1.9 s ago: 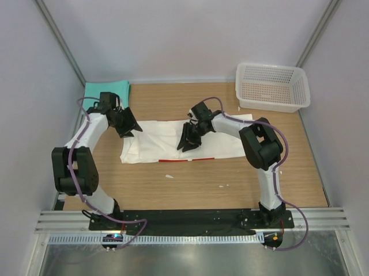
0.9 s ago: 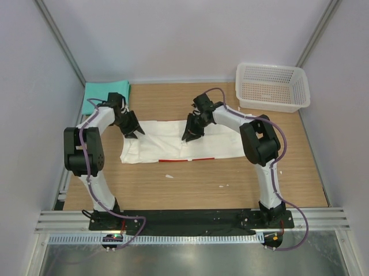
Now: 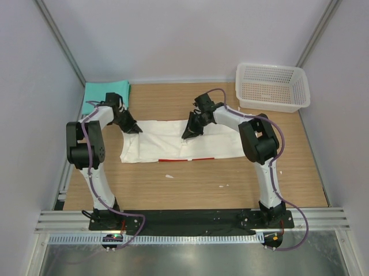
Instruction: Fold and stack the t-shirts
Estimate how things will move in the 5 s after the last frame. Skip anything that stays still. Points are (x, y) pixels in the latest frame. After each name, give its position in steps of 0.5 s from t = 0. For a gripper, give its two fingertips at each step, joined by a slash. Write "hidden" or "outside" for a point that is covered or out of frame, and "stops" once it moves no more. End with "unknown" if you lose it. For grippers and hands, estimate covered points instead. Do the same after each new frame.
robot's left gripper: (141, 132)/(142, 131) (142, 130)/(142, 130) (137, 125)/(141, 121) (139, 143)/(145, 137) (143, 147)/(145, 145) (140, 153)/(142, 151) (139, 152)/(144, 147) (140, 151)/(145, 147) (142, 151)/(144, 148) (141, 148)/(141, 148) (139, 152)/(144, 147)
robot's right gripper: (183, 138)/(184, 138) (186, 139)/(186, 139) (186, 139)/(186, 139) (187, 139)/(188, 140) (186, 139)/(188, 140) (186, 140)/(187, 140) (182, 149)/(186, 150) (179, 153)/(183, 154) (177, 153)/(177, 153) (178, 156)/(178, 156) (180, 152)/(180, 152)

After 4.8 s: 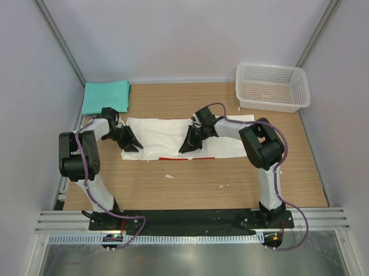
robot's left gripper: (139, 150)/(143, 147) (144, 150)/(147, 147) (143, 143)/(143, 143) (143, 148)/(145, 146) (138, 144)/(143, 139) (142, 152)/(148, 146) (146, 151)/(151, 146) (149, 152)/(149, 152) (145, 154)/(147, 152) (140, 149)/(146, 145) (138, 141)/(143, 137)
robot's right gripper: (180, 153)/(180, 153) (179, 150)/(179, 150) (180, 149)/(180, 149) (180, 151)/(181, 151) (181, 149)/(184, 150) (181, 149)/(183, 150) (181, 149)/(183, 150) (182, 149)/(182, 149) (182, 151)/(182, 151) (182, 150)/(183, 150) (182, 142)/(185, 143)

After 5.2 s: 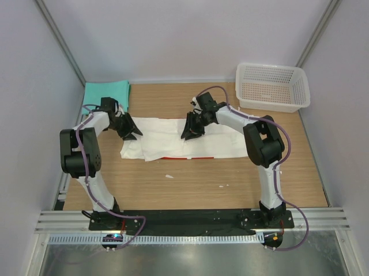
robot's left gripper: (138, 138)/(142, 134) (142, 136)/(145, 133) (144, 133)/(146, 131) (145, 132)/(145, 132) (145, 126)/(145, 126) (145, 129)/(145, 129) (134, 123)/(138, 120) (149, 137)/(154, 134) (148, 141)/(153, 138) (148, 141)/(153, 138) (131, 142)/(133, 141)
robot's right gripper: (182, 138)/(185, 139) (182, 138)/(185, 139) (182, 137)/(185, 138) (182, 137)/(185, 138) (183, 138)/(186, 138) (185, 138)/(185, 138) (190, 138)/(194, 139) (211, 132)/(222, 131) (216, 130)/(229, 130) (234, 130)/(248, 132) (257, 148)/(257, 148)

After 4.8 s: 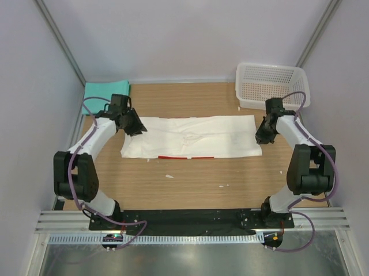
white t-shirt with red trim: (191, 137) (192, 138) (193, 139) (192, 141) (192, 143) (192, 143) (195, 142) (192, 143) (180, 145) (179, 145) (184, 145)
robot's left gripper: (142, 132)/(146, 130) (131, 151)/(131, 151) (130, 158)/(131, 157) (128, 154)/(128, 153) (126, 147)/(132, 142) (150, 133)/(159, 126) (154, 132)/(164, 126) (166, 113)/(176, 111) (172, 105)/(182, 104) (171, 105)/(181, 103) (161, 117)/(172, 114)
robot's right gripper: (258, 143)/(258, 143) (257, 151)/(257, 151) (260, 157)/(260, 157) (257, 162)/(258, 163) (248, 158)/(259, 166) (205, 145)/(220, 140) (205, 148)/(218, 140) (193, 156)/(209, 152) (160, 160)/(177, 161) (182, 160)/(200, 159) (204, 158)/(217, 159)

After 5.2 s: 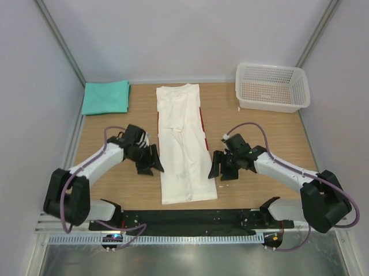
white t-shirt with red trim: (184, 145) (184, 145) (184, 145) (184, 145) (184, 145) (184, 145) (184, 146) (184, 143) (182, 127) (182, 124) (182, 122)
robot's left gripper: (154, 173)/(163, 170) (154, 197)/(162, 191) (160, 202)/(165, 199) (162, 201)/(166, 199) (164, 201)/(167, 199) (165, 201)/(165, 201) (163, 202)/(163, 202) (161, 190)/(161, 190) (162, 140)/(162, 140) (163, 129)/(163, 129) (159, 129)/(161, 127)
robot's right gripper: (209, 177)/(221, 179) (213, 194)/(219, 197) (213, 194)/(219, 197) (213, 195)/(219, 198) (212, 194)/(217, 197) (215, 197)/(215, 197) (215, 198)/(215, 198) (214, 190)/(214, 190) (202, 135)/(202, 135) (204, 129)/(204, 129) (202, 120)/(204, 122)

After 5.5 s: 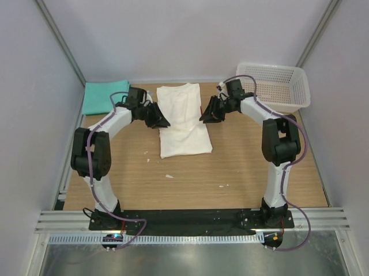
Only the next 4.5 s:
white t-shirt with red trim: (183, 121) (183, 121) (183, 120) (183, 120) (183, 120) (183, 120) (183, 121) (186, 129) (189, 135) (189, 135)
robot's left gripper: (169, 127)/(171, 125) (179, 127)/(181, 126) (175, 113)/(179, 111) (163, 142)/(167, 140) (163, 155)/(168, 152) (160, 154)/(165, 151) (163, 155)/(163, 155) (156, 155)/(163, 150) (161, 138)/(166, 135) (166, 135)/(166, 135)
robot's right gripper: (199, 120)/(202, 122) (188, 127)/(189, 128) (195, 110)/(198, 112) (208, 135)/(213, 137) (210, 150)/(215, 152) (209, 148)/(212, 149) (211, 152)/(211, 152) (211, 145)/(220, 149) (209, 133)/(213, 134) (211, 134)/(211, 134)

